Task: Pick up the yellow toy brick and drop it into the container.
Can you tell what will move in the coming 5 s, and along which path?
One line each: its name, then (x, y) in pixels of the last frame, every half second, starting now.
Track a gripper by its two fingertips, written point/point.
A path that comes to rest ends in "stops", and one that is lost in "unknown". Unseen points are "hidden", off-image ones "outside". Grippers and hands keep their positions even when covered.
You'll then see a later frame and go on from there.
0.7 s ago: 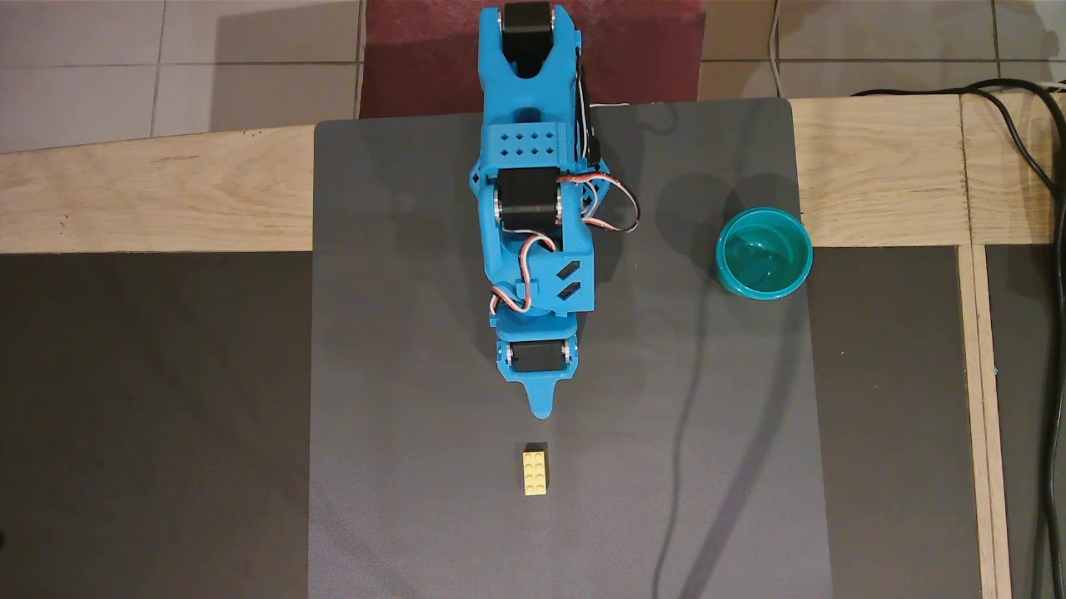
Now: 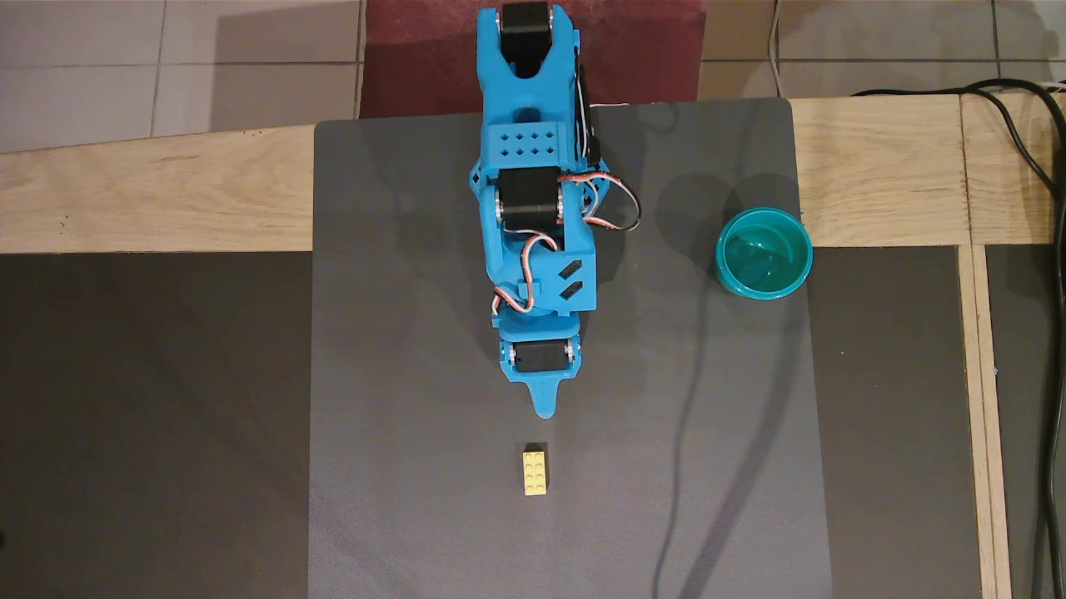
blue robot gripper: (545, 411)/(545, 416) (545, 411)/(545, 416) (554, 432)/(555, 438) (570, 467)/(572, 474) (585, 502)/(589, 510) (579, 508)/(586, 514) (559, 495)/(567, 496) (543, 481)/(563, 479) (543, 466)/(613, 461) (526, 476)/(596, 470) (511, 481)/(580, 478)

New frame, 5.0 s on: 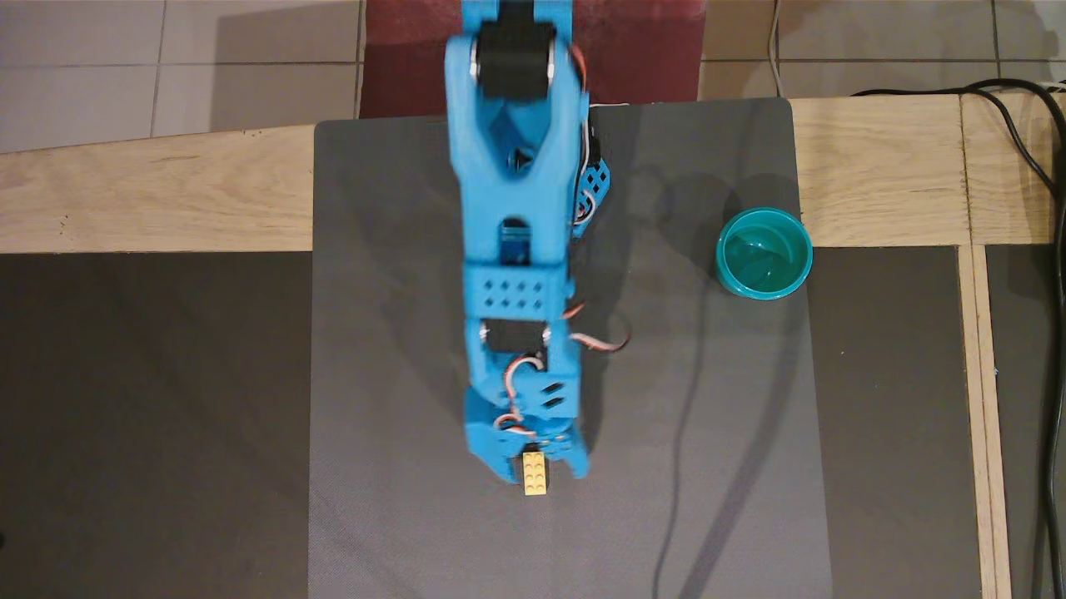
yellow toy brick: (535, 473) (530, 473) (545, 456) (640, 372) (734, 288) (752, 267) stops
blue robot gripper: (511, 481)/(580, 478) (513, 483)/(557, 481) (533, 468)/(559, 467) (625, 384)/(655, 379) (718, 301)/(750, 292) (739, 272)/(776, 263) (742, 257)/(784, 248) (709, 330)/(740, 327) (606, 447)/(612, 453) (534, 425)/(536, 432) (542, 392)/(542, 398)

